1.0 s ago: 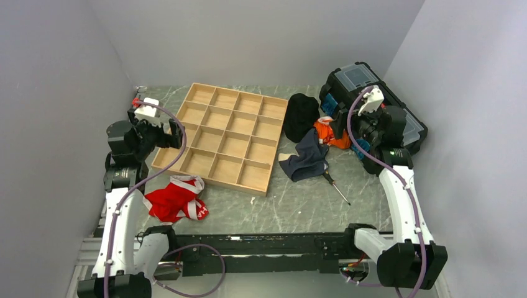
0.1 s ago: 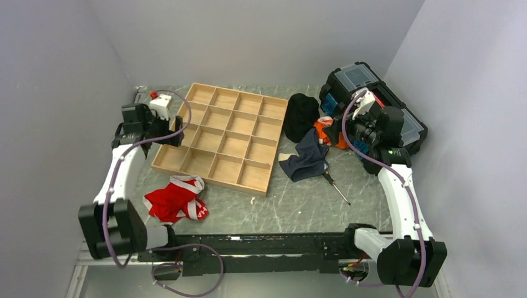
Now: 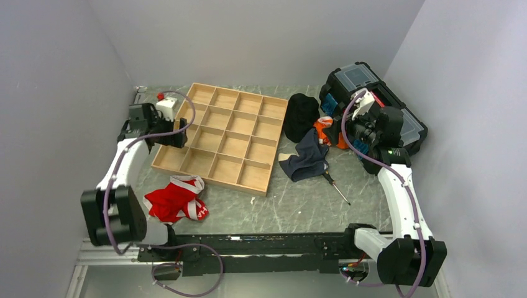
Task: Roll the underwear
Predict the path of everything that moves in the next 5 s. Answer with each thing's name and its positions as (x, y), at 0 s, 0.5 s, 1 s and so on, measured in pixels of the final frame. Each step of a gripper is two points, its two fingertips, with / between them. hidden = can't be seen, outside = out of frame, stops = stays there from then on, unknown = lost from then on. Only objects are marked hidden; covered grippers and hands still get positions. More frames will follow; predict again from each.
navy underwear with beige waistband: (305, 159) (302, 159) (300, 159) (298, 159) (296, 158) (293, 158) (291, 158) (289, 158) (287, 158) (284, 159) (279, 162)
wooden compartment tray: (223, 137) (218, 136) (212, 135) (206, 133) (201, 132) (195, 130) (190, 129) (184, 128) (179, 126) (175, 125) (175, 125)
red and white underwear: (176, 200) (173, 199) (169, 199) (165, 198) (162, 198) (158, 197) (155, 197) (151, 196) (148, 196) stops
black and yellow screwdriver: (334, 185) (333, 186) (331, 187) (330, 188) (328, 189) (327, 190) (325, 191) (324, 192) (322, 193) (323, 194) (331, 194)
robot's left gripper: (166, 133)/(186, 139) (185, 135)/(199, 139) (192, 142)/(193, 142) (162, 147)/(162, 147) (152, 139)/(152, 139) (141, 135)/(157, 134) (159, 142)/(179, 153) (179, 181)/(188, 195) (155, 185)/(158, 187) (144, 164)/(158, 173) (149, 152)/(169, 164)
robot's right gripper: (323, 128)/(343, 118) (322, 130)/(341, 120) (321, 131)/(340, 120) (320, 132)/(339, 121) (319, 134)/(337, 123) (298, 158)/(313, 140) (290, 177)/(298, 159) (294, 180)/(299, 167) (283, 164)/(283, 163) (275, 137)/(275, 137) (295, 103)/(295, 103)

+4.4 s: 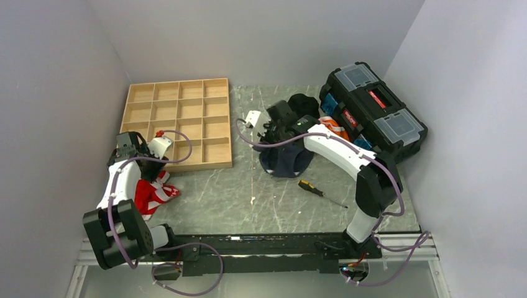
navy underwear with beige waistband: (285, 158) (280, 161) (275, 165) (271, 168) (266, 172) (261, 175) (256, 178) stops
black garment: (299, 116) (299, 116) (298, 116) (298, 116) (297, 117) (297, 117) (297, 117) (295, 113) (293, 103) (291, 97) (291, 97)
orange and white underwear: (332, 133) (331, 133) (330, 133) (329, 133) (328, 133) (327, 133) (327, 133) (325, 130) (322, 123) (320, 119) (320, 119)
black and yellow screwdriver: (321, 193) (329, 194) (337, 194) (344, 195) (352, 195) (360, 196) (368, 196) (373, 196) stops
robot's left gripper: (143, 169)/(155, 176) (147, 155)/(166, 166) (171, 140)/(188, 156) (182, 138)/(198, 154) (181, 139)/(198, 155) (180, 141)/(196, 156) (178, 139)/(195, 155) (178, 139)/(195, 154) (175, 139)/(193, 153) (177, 139)/(195, 153) (183, 139)/(200, 153)
robot's right gripper: (273, 143)/(273, 142) (297, 102)/(297, 102) (267, 141)/(269, 135) (298, 181)/(306, 163) (301, 207)/(307, 190) (315, 197)/(317, 192) (356, 194)/(361, 188) (323, 160)/(332, 147) (300, 121)/(310, 113) (298, 122)/(310, 113) (272, 158)/(280, 145)

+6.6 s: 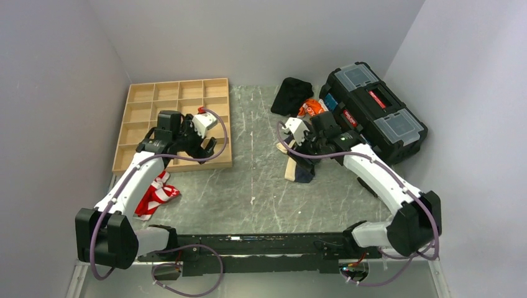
navy underwear with beige waistband: (300, 160) (300, 160) (300, 157) (301, 153) (302, 149) (301, 142) (295, 129) (293, 138) (293, 167) (288, 170) (281, 164)
robot's left gripper: (198, 137)/(213, 152) (239, 144)/(246, 164) (284, 158)/(282, 178) (290, 163)/(287, 183) (293, 172)/(292, 180) (287, 178)/(287, 178) (281, 123)/(281, 123) (270, 105)/(270, 105) (272, 143)/(272, 143) (261, 123)/(266, 129) (234, 122)/(250, 138)
robot's right gripper: (299, 164)/(309, 149) (309, 165)/(320, 155) (306, 176)/(312, 171) (313, 170)/(313, 170) (313, 169)/(313, 169) (315, 167)/(315, 167) (314, 125)/(314, 125) (304, 112)/(304, 112) (308, 140)/(308, 140) (299, 132)/(304, 130) (303, 145)/(313, 137)

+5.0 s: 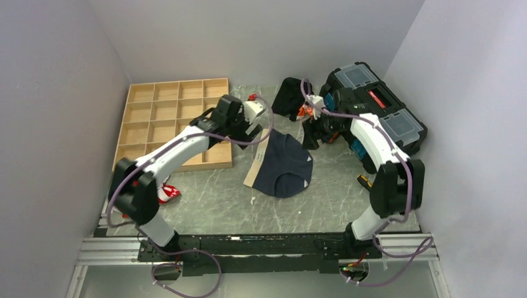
robot's left gripper: (234, 123)/(250, 139) (253, 163)/(259, 179) (255, 173)/(262, 185) (254, 172)/(262, 184) (252, 172)/(260, 184) (252, 171)/(261, 184) (250, 168)/(254, 184) (252, 179)/(257, 190) (250, 181)/(256, 192) (251, 182)/(256, 193) (248, 180)/(250, 193)
robot's right gripper: (302, 148)/(312, 139) (280, 146)/(288, 141) (279, 144)/(287, 140) (285, 144)/(294, 140) (291, 143)/(300, 139) (290, 142)/(299, 136) (286, 180)/(292, 172) (289, 194)/(293, 185) (294, 200)/(298, 190) (301, 204)/(304, 192) (289, 190)/(293, 179)

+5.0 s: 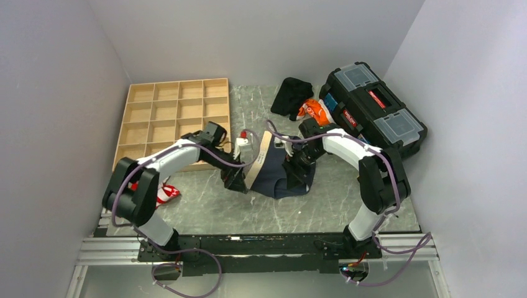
robot's left gripper: (245, 178)/(247, 191) (198, 153)/(208, 167) (194, 153)/(205, 166) (211, 160)/(218, 180) (247, 179)/(244, 195) (251, 182)/(248, 189) (250, 181)/(247, 190) (249, 188)/(249, 188) (253, 188)/(253, 188) (257, 172)/(257, 172) (259, 171)/(259, 171)
robot's right gripper: (287, 189)/(291, 179) (271, 203)/(273, 193) (273, 212)/(273, 205) (285, 200)/(286, 191) (303, 182)/(307, 176) (303, 185)/(307, 180) (300, 187)/(305, 179) (297, 184)/(302, 176) (295, 187)/(299, 179) (289, 184)/(291, 175) (278, 194)/(281, 180)

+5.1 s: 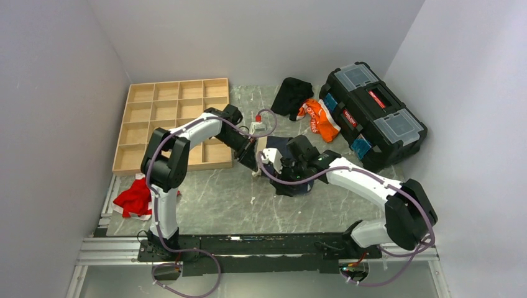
navy underwear with beige waistband: (285, 165) (285, 165) (283, 170) (280, 176) (279, 177) (280, 176) (281, 175) (281, 174) stops
robot's left gripper: (258, 170)/(258, 170) (257, 171)/(257, 171) (252, 183)/(252, 183) (248, 192)/(248, 192) (256, 159)/(256, 159) (259, 149)/(259, 149) (256, 149)/(258, 151) (252, 138)/(262, 150) (244, 157)/(253, 168) (257, 164)/(263, 173) (258, 176)/(258, 176)
robot's right gripper: (276, 193)/(280, 178) (278, 187)/(279, 184) (279, 191)/(279, 191) (282, 197)/(282, 196) (291, 172)/(291, 172) (293, 159)/(294, 158) (297, 162)/(299, 156) (302, 172)/(306, 164) (304, 173)/(309, 167) (299, 177)/(304, 173) (302, 180)/(307, 176)

